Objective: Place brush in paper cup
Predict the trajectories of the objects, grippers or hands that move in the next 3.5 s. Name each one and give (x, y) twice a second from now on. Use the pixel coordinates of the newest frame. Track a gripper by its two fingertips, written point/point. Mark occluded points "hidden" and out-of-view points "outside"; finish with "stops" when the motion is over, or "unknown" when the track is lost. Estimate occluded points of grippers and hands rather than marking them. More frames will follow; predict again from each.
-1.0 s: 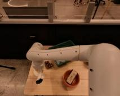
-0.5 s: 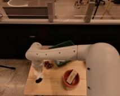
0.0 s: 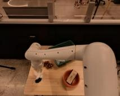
white dish brush with black bristles: (39, 72) (39, 71) (41, 71) (49, 73) stops
robot's right gripper: (40, 73)/(38, 73) (44, 73)/(35, 73) (46, 71)/(32, 73) stops

